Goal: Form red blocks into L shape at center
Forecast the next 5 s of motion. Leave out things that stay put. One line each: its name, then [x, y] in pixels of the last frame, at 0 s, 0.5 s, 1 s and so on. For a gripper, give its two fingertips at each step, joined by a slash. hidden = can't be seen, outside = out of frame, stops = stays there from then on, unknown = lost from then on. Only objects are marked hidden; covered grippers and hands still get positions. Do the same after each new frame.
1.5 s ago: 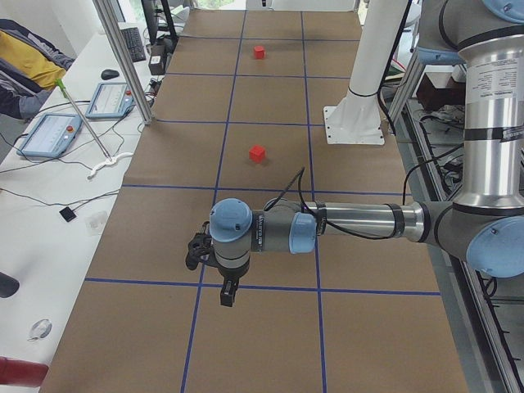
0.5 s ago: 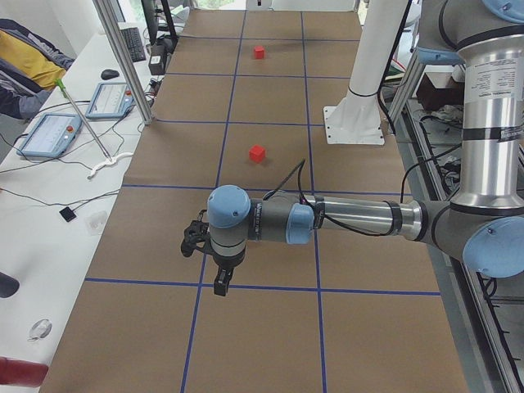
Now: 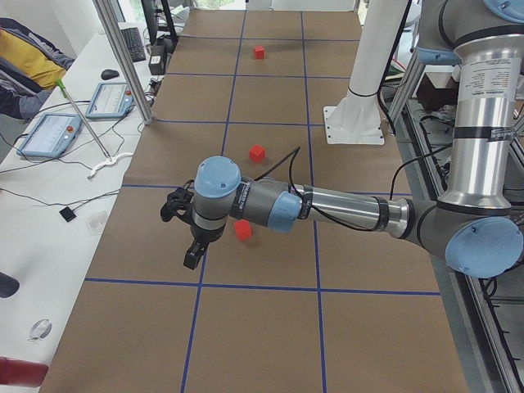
red cube: [259, 52] [259, 52] [259, 52] [259, 52] [259, 52] [259, 52] [257, 52] [254, 58] [253, 71] [258, 93] [263, 115]
robot's left gripper: [193, 264]/[210, 238] [182, 252]/[199, 226] stops
robot's right gripper: [244, 2]/outside [242, 6]/outside [242, 22]/[238, 16] [250, 39]/[247, 32] [257, 47]/[253, 39] [259, 53]/[254, 45] [258, 55]/[254, 50] [252, 55]/[250, 51] [251, 80]/[251, 75] [260, 106]/[260, 99] [262, 120]/[263, 113]

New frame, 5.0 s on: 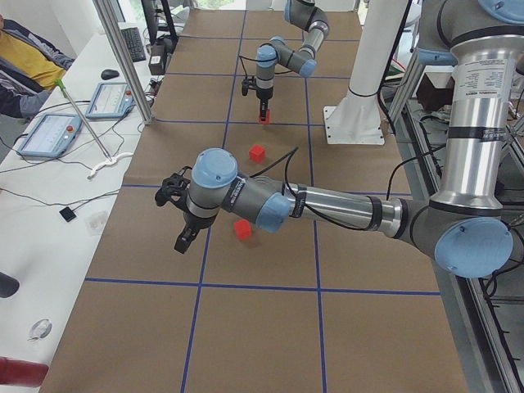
robot's left gripper: [183, 248]/[201, 223] [184, 248]/[201, 224] [184, 248]/[201, 224] [184, 248]/[201, 224] [183, 248]/[201, 223] [181, 244]/[200, 220] [180, 217]/[201, 199] [194, 183]/[212, 167] [214, 161]/[230, 147] [234, 157]/[248, 144] [250, 151]/[262, 138]
robot's right gripper: [262, 120]/[263, 113] [264, 122]/[264, 115] [264, 123]/[265, 115] [264, 124]/[265, 117] [264, 125]/[265, 115] [254, 116]/[255, 104] [227, 74]/[229, 64] [219, 30]/[219, 22] [236, 14]/[234, 5] [250, 8]/outside [253, 8]/[251, 0]

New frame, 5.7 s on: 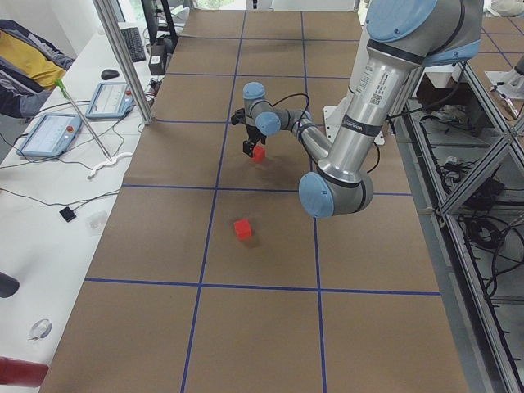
red cube: [257, 153] [257, 153] [258, 153] [255, 145] [250, 132] [246, 119] [247, 116] [248, 113] [249, 115] [251, 117] [253, 119]
robot's left gripper: [251, 157]/[263, 145] [252, 157]/[263, 145] [254, 156]/[262, 148] [254, 154]/[261, 147] [250, 139]/[255, 131] [242, 119]/[246, 112] [241, 115]/[244, 107] [248, 117]/[251, 109] [249, 118]/[251, 111] [251, 119]/[253, 112] [252, 121]/[254, 114]

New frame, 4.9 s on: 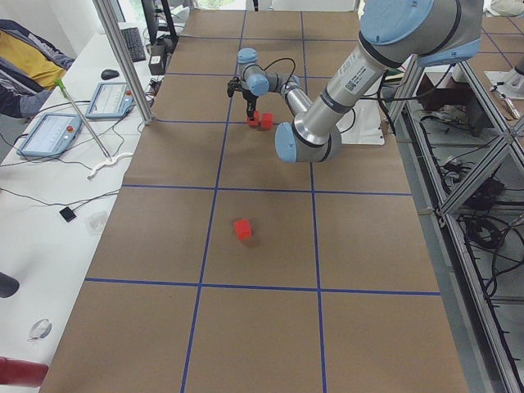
robot's left gripper: [252, 120]/[254, 113] [253, 122]/[255, 114] [255, 123]/[256, 116] [257, 122]/[259, 115] [257, 122]/[259, 115] [258, 122]/[259, 115] [258, 122]/[260, 115] [258, 123]/[260, 114] [254, 119]/[258, 107] [247, 133]/[256, 121] [230, 181]/[248, 171]

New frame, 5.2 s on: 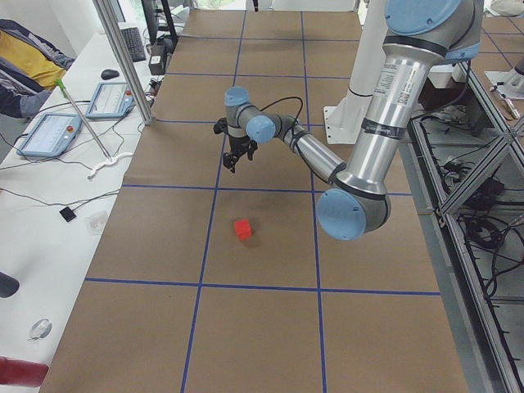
red cube: [242, 229] [242, 229] [242, 229] [242, 229] [243, 228] [244, 227] [242, 219] [232, 195] [214, 169] [217, 158] [230, 146]
robot's left gripper: [229, 197]/[248, 186] [231, 226]/[252, 217] [230, 233]/[251, 223] [232, 232]/[253, 222] [233, 232]/[253, 223] [235, 232]/[252, 224] [237, 217]/[248, 211] [223, 193]/[235, 188] [201, 163]/[214, 162] [211, 151]/[223, 152] [222, 139]/[234, 140]

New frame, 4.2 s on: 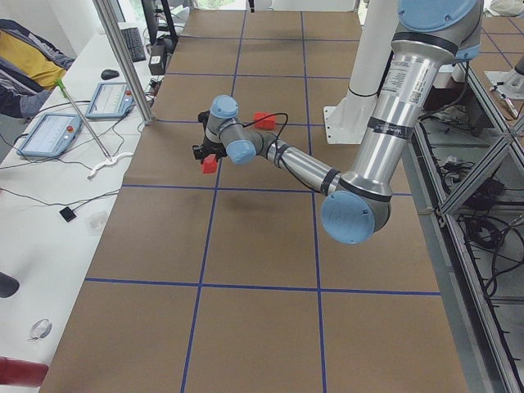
red cube: [210, 165] [223, 153] [236, 141] [249, 129] [253, 128] [256, 127] stops
robot's left gripper: [203, 162]/[216, 161] [213, 147]/[225, 149] [232, 132]/[243, 132] [248, 127]/[259, 128] [251, 124]/[262, 125] stops

